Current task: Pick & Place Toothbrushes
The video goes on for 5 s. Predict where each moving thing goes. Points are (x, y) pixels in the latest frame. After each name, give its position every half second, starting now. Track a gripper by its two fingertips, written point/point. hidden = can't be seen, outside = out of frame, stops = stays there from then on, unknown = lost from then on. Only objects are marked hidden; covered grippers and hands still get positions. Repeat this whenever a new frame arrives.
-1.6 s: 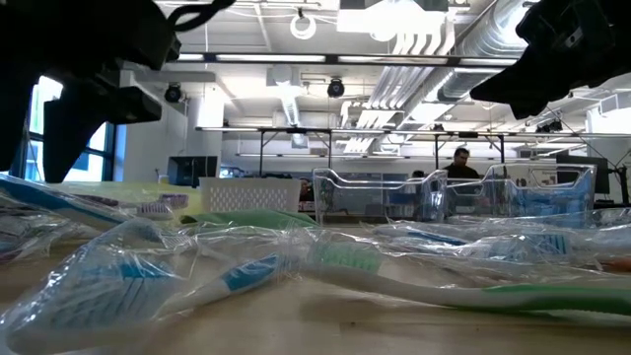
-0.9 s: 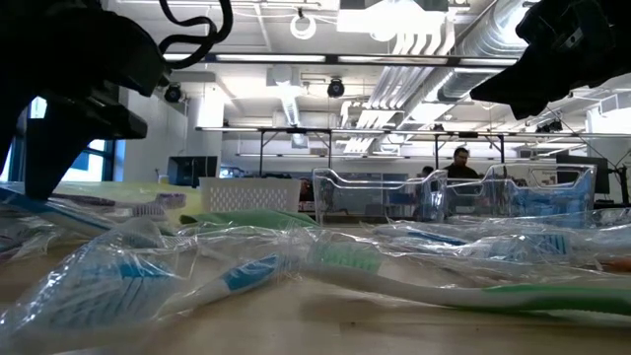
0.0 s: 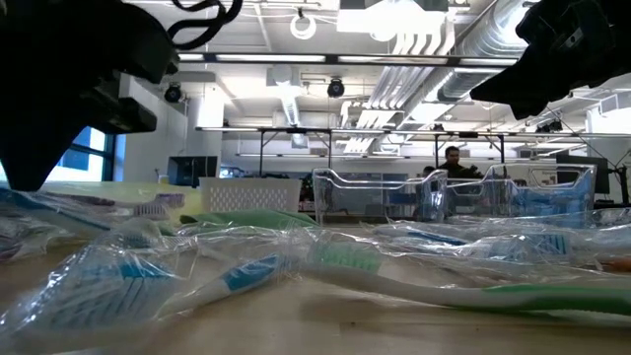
blue and white wrapped toothbrush: (55, 211) (101, 153) (153, 117) (202, 123) (230, 135) (252, 135) (254, 148) (251, 165) (249, 175) hidden hidden
robot's left gripper: (21, 187)/(21, 187) (92, 142)/(92, 142) (160, 99)/(160, 99) (201, 117)/(201, 117) (241, 116)/(241, 116) (252, 125)/(252, 125) (255, 162)/(255, 162) (253, 166)/(253, 166) (251, 165)/(254, 166) (267, 160)/(271, 161) (291, 148)/(294, 150)

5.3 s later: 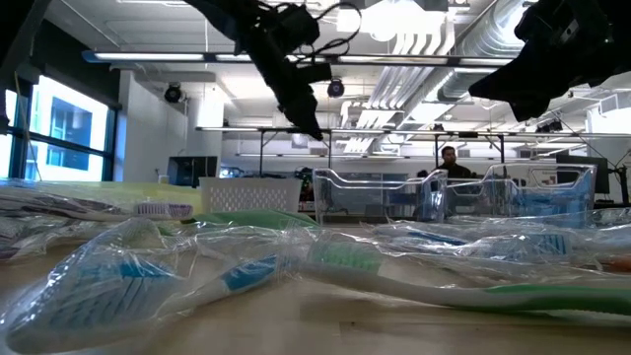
robot's left gripper: (318, 135)/(319, 138) (285, 98)/(285, 101) (238, 31)/(233, 35) outside outside/(184, 1) (187, 17)/(177, 24) (185, 23)/(175, 31) (185, 23)/(175, 31) (182, 33)/(171, 41) stops
robot's right gripper: (471, 90)/(471, 90) (469, 86)/(469, 87) (465, 79)/(465, 79) (468, 69)/(468, 69) (458, 63)/(458, 63) (458, 102)/(458, 102) (506, 156)/(506, 156) (522, 185)/(532, 188) (527, 206)/(541, 210) (538, 239)/(551, 237) (541, 243)/(542, 243)

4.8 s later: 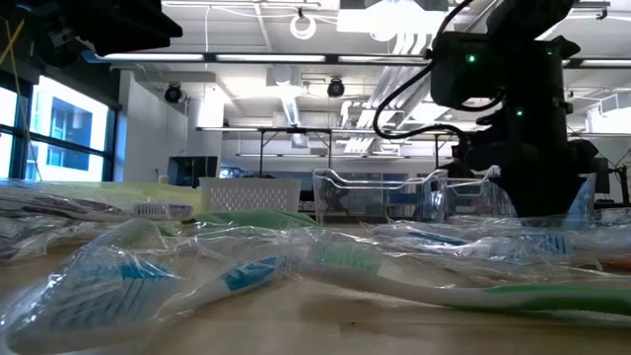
teal and white wrapped toothbrush: hidden hidden hidden (461, 121) (466, 131) (471, 140) (481, 160) (496, 186) (499, 191) (499, 192) (499, 198)
robot's left gripper: (182, 33)/(171, 41) (182, 33)/(171, 41) (182, 32)/(171, 36) (184, 30)/(173, 30) (198, 15)/(193, 15) (199, 26)/(198, 28) (200, 29)/(199, 31) (203, 34)/(201, 36) stops
robot's right gripper: (540, 244)/(550, 242) (536, 240)/(536, 240) (454, 154)/(454, 154) (436, 99)/(436, 100) (440, 97)/(440, 98) (459, 117)/(460, 117) (468, 153)/(468, 153) (478, 173)/(478, 173) (478, 176)/(479, 176) (477, 177)/(478, 177) (472, 175)/(481, 174)

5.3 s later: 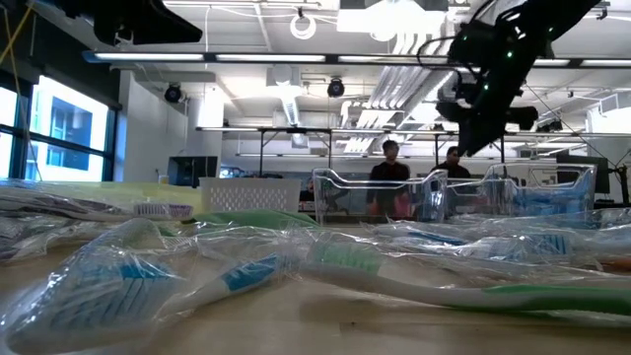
robot's left gripper: (203, 34)/(201, 37) (203, 34)/(201, 37) (203, 33)/(201, 33) (199, 38)/(196, 33) (203, 68)/(196, 59) (176, 112)/(169, 103) (177, 119)/(171, 113) (203, 93)/(197, 90) (206, 119)/(200, 118) (192, 150)/(185, 149) (170, 190)/(163, 190)
robot's right gripper: (458, 153)/(466, 154) (417, 100)/(419, 102) (401, 94)/(401, 94) (377, 101)/(377, 101) (361, 117)/(361, 117) stops

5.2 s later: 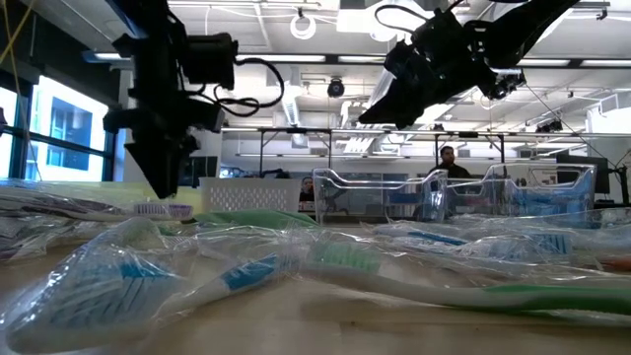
orange and white wrapped toothbrush: hidden hidden hidden hidden hidden hidden (170, 147) (181, 114) (176, 105) (168, 132) (168, 165)
green cloth: (250, 221) (250, 221) (250, 221) (250, 220) (248, 218) (245, 216) (245, 198) (250, 209) (254, 224) stops
robot's left gripper: (170, 198)/(163, 198) (173, 215)/(160, 216) (166, 232)/(153, 234) (163, 234)/(156, 235) (155, 234)/(154, 234) (151, 227)/(150, 226) (184, 181)/(183, 181) (223, 104)/(223, 104) (217, 105)/(217, 105) (210, 134)/(210, 134) (186, 175)/(186, 175)
robot's right gripper: (360, 120)/(360, 120) (361, 122)/(361, 123) (361, 123)/(361, 123) (361, 123)/(361, 123) (361, 123)/(361, 123) (362, 123)/(362, 123) (364, 127)/(364, 127) (367, 131)/(367, 131) (370, 135)/(370, 135) (373, 139)/(373, 139) (368, 136)/(368, 136)

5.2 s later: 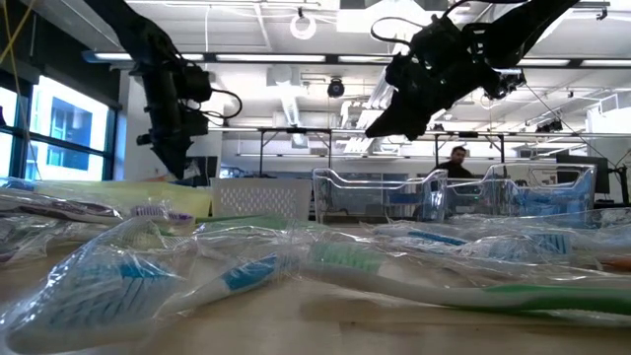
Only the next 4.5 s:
robot's left gripper: (178, 177)/(179, 177) (171, 183)/(171, 183) (168, 192)/(169, 192) (167, 191)/(172, 192) (176, 189)/(181, 190) (176, 188)/(179, 189) (189, 184)/(192, 186) (221, 168)/(222, 169) (234, 134)/(234, 136) (217, 104)/(214, 106)

